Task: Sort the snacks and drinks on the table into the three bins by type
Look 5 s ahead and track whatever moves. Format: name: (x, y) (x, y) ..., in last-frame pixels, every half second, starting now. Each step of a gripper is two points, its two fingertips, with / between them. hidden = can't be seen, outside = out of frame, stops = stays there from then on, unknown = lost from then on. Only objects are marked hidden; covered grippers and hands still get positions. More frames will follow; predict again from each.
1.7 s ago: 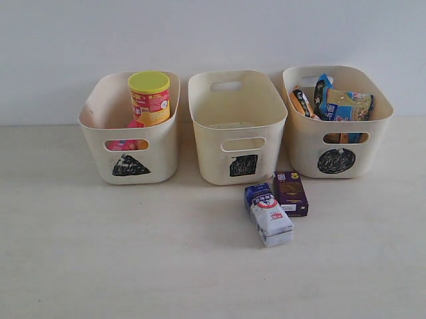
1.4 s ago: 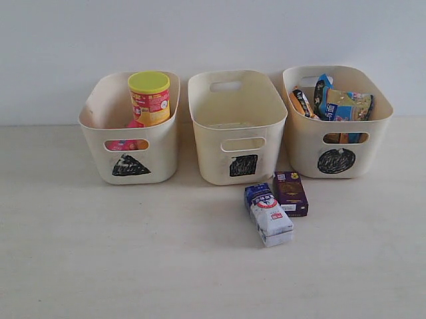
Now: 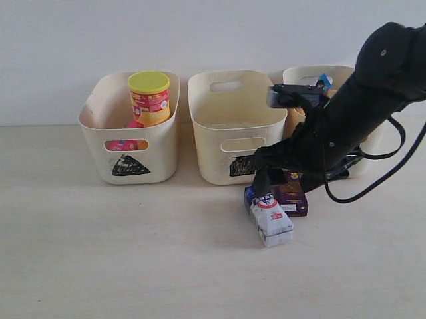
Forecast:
blue and white milk carton: (268, 215) (268, 205) (268, 196) (268, 187) (258, 125) (248, 64) (248, 83) (246, 129) (245, 141) stops
robot's right gripper: (255, 192)/(296, 188) (248, 216)/(289, 209) (249, 230)/(274, 224) (247, 200)/(273, 193) (231, 101)/(258, 94) (233, 65)/(258, 55) (235, 100)/(257, 93) (227, 89)/(259, 80) (267, 76)/(267, 76) (298, 124)/(298, 124) (299, 169)/(305, 168)

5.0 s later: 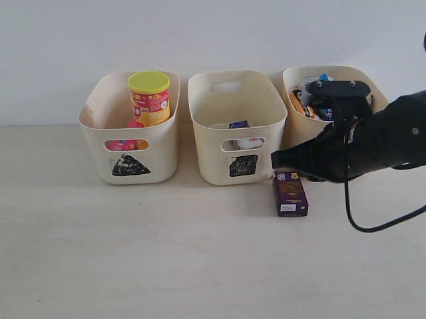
purple drink carton: (290, 193) (290, 193) (287, 194) (296, 205) (314, 188) (302, 103) (263, 73) (239, 94) (228, 114) (218, 134) (216, 138)
robot's right gripper: (299, 169)/(305, 168) (264, 204)/(318, 203) (256, 203)/(302, 202) (272, 207)/(296, 205) (296, 195)/(320, 187) (281, 111)/(306, 102) (241, 65)/(263, 59) (224, 97)/(254, 90) (260, 56)/(260, 55) (362, 91)/(362, 91) outside

